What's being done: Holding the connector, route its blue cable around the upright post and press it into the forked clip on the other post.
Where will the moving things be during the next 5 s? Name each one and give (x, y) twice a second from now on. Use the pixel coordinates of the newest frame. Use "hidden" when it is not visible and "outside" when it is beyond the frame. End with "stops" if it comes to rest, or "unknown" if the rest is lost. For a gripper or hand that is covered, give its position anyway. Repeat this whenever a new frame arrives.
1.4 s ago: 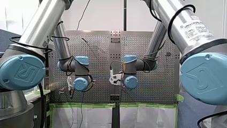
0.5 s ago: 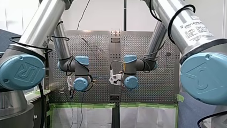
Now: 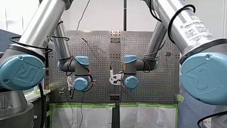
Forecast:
robot's right gripper: (122, 75) (122, 75) (122, 75) (122, 75) (122, 75) (122, 75) (122, 75) (119, 82) (119, 82) (119, 82) (122, 83)

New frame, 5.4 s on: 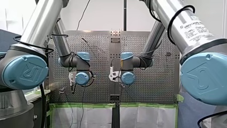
blue cable with connector: (83, 99) (84, 93) (83, 86) (79, 78) (74, 74) (73, 72) (72, 72) (74, 73) (74, 74) (74, 76) (75, 78)
robot's left gripper: (90, 74) (89, 64) (85, 53) (80, 40) (74, 30) (74, 32) (70, 36) (73, 37) (75, 44) (77, 53) (79, 54)
robot's right gripper: (122, 74) (118, 60) (115, 46) (112, 41) (110, 38) (108, 32) (107, 30) (108, 34) (108, 36) (109, 44) (109, 53)

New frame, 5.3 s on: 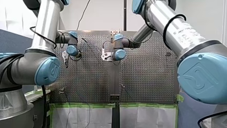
blue cable with connector: (76, 79) (79, 80) (81, 80) (83, 81) (85, 80) (87, 80) (87, 80) (88, 79) stops
robot's left gripper: (79, 55) (77, 55) (76, 55) (76, 55) (75, 55) (74, 55) stops
robot's right gripper: (110, 58) (110, 67) (113, 72) (115, 82) (120, 96) (127, 107) (130, 105) (134, 98) (136, 88) stops

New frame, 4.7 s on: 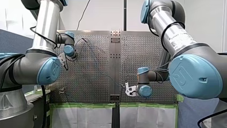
robot's left gripper: (74, 56) (74, 56) (75, 57) (73, 57) (73, 58) (75, 56) (72, 51) (67, 40) (67, 27) (72, 11) (77, 23)

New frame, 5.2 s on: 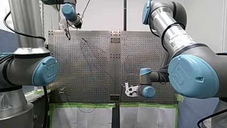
robot's left gripper: (78, 25) (83, 30) (81, 33) (75, 35) (72, 37) (72, 37) (75, 36) (83, 35) (89, 38) (87, 39) (88, 40)

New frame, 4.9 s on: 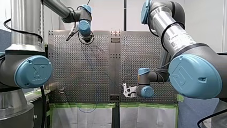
robot's left gripper: (88, 40) (87, 40) (87, 42) (87, 45) (88, 44) (89, 43) (93, 48) (95, 57) (96, 65) (98, 72) (101, 76)

